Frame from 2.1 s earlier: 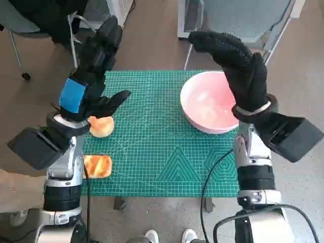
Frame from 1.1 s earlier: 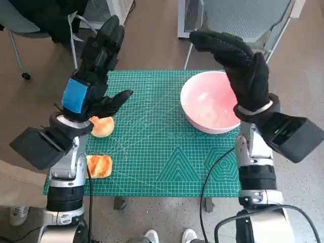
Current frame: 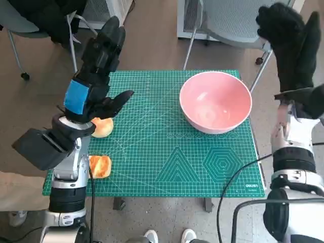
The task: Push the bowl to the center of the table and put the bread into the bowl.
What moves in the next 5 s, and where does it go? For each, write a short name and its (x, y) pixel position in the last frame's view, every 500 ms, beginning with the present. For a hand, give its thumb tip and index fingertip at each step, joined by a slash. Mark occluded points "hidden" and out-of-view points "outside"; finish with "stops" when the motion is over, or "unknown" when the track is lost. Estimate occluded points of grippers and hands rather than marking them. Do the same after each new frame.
pink bowl: (216, 102) (216, 102) (216, 102) (216, 102) (216, 102) (216, 102) (214, 102) (202, 100) (195, 98) (188, 97) (181, 96)
left robot hand: (132, 93)/(115, 18) (131, 92)/(114, 18) (131, 92)/(113, 18) (130, 93)/(112, 19) (129, 93)/(111, 20) (128, 93)/(110, 21) (127, 93)/(109, 21) (126, 92)/(107, 21) stops
right robot hand: (315, 13)/(262, 11) (297, 27)/(257, 33) (288, 41)/(255, 50) (286, 53)/(254, 63) (285, 59)/(254, 69) (281, 66)/(252, 76) (272, 69)/(245, 80) (259, 71)/(233, 80) (248, 71)/(223, 82) (240, 72)/(216, 82) (232, 72)/(209, 82)

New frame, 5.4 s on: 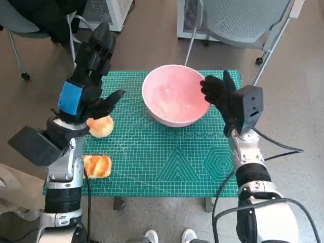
pink bowl: (176, 96) (170, 95) (169, 94) (167, 93) stops
left robot hand: (124, 92)/(106, 23) (124, 92)/(105, 23) (124, 91)/(106, 23) (124, 91)/(106, 23) (124, 91)/(106, 23) (123, 91)/(105, 23) (121, 92)/(103, 23) (119, 94)/(101, 24) (115, 104)/(100, 33) (105, 131)/(97, 60) (92, 164)/(92, 97)
right robot hand: (226, 72)/(204, 82) (218, 71)/(195, 82) (216, 66)/(193, 76) (215, 60)/(190, 70) (226, 44)/(192, 49) (243, 30)/(193, 28) (242, 34)/(187, 27) (242, 36)/(185, 29) (242, 37)/(184, 29) (242, 36)/(183, 29) (238, 40)/(181, 32)

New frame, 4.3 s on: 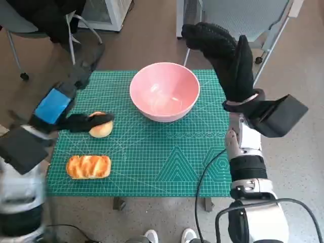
left robot hand: (112, 117)/(102, 46) (94, 151)/(90, 82) (90, 182)/(95, 120) (87, 183)/(97, 127) (86, 181)/(98, 131) (88, 177)/(96, 132) (91, 174)/(95, 133) (93, 174)/(94, 137) (96, 176)/(96, 140) (97, 178)/(98, 144) (96, 175)/(98, 144)
right robot hand: (243, 36)/(184, 29) (240, 36)/(182, 29) (235, 45)/(179, 38) stops

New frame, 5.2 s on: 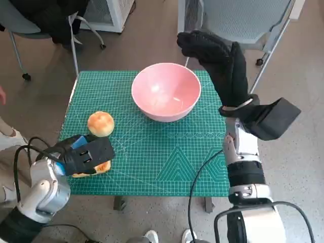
long ridged bread: (89, 164) (88, 165) (90, 169) (90, 164) (91, 141) (94, 111) (106, 87) (129, 72) (147, 65) (157, 71) (161, 81)
left robot hand: (95, 172)/(98, 143) (94, 172)/(97, 145) (95, 176)/(98, 148) (95, 173)/(100, 142) (95, 152)/(105, 120) (97, 123)/(111, 90) (108, 99)/(123, 67) (132, 85)/(145, 53) (150, 78)/(161, 47) (158, 83)/(168, 53) (162, 86)/(171, 54)
right robot hand: (235, 43)/(179, 37) (236, 43)/(180, 37) (236, 43)/(180, 37) (236, 44)/(180, 38) (235, 44)/(180, 39) (235, 45)/(180, 39) (238, 47)/(183, 41) (244, 51)/(188, 43) (249, 54)/(193, 45) (252, 55)/(195, 46) (252, 56)/(197, 46)

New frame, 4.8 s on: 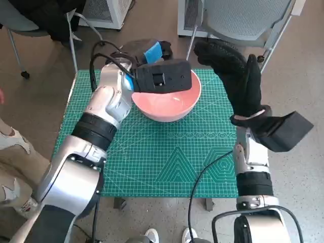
long ridged bread: (160, 75) (162, 90) (166, 88) (160, 101) (163, 97) (166, 95) (169, 92) stops
left robot hand: (162, 86)/(170, 56) (163, 85)/(173, 53) (162, 83)/(174, 41) (154, 78)/(169, 30) (122, 97)/(135, 45) (90, 121)/(102, 66) (90, 138)/(99, 87) (93, 137)/(99, 94) (98, 137)/(100, 97) (101, 137)/(103, 99) (103, 134)/(105, 100)
right robot hand: (252, 56)/(196, 46) (252, 56)/(197, 47) (251, 56)/(197, 48) (249, 57)/(196, 49) (249, 56)/(195, 48) (248, 56)/(193, 47) (234, 55)/(181, 49) (237, 55)/(184, 48) (240, 55)/(187, 49) (243, 54)/(189, 48) (246, 52)/(190, 47)

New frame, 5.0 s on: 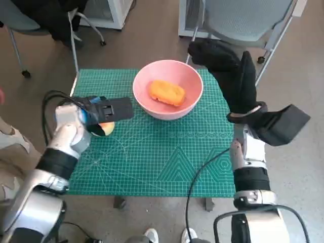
round bread bun: (101, 124) (101, 124) (101, 124) (101, 124) (102, 123) (102, 122) (101, 120) (108, 90) (119, 59) (141, 55) (163, 59)
left robot hand: (103, 134)/(105, 100) (105, 138)/(106, 105) (105, 140)/(106, 108) (104, 140)/(106, 108) (102, 136)/(108, 108) (101, 134)/(108, 109) (100, 132)/(107, 107) (105, 101)/(114, 75) (114, 73)/(128, 42) (133, 69)/(150, 38) (154, 72)/(172, 45)
right robot hand: (246, 52)/(190, 47) (251, 53)/(194, 46) (254, 54)/(197, 46) (255, 55)/(198, 47) (255, 54)/(198, 47) (254, 55)/(198, 48) (251, 55)/(195, 48) (250, 52)/(194, 46) stops

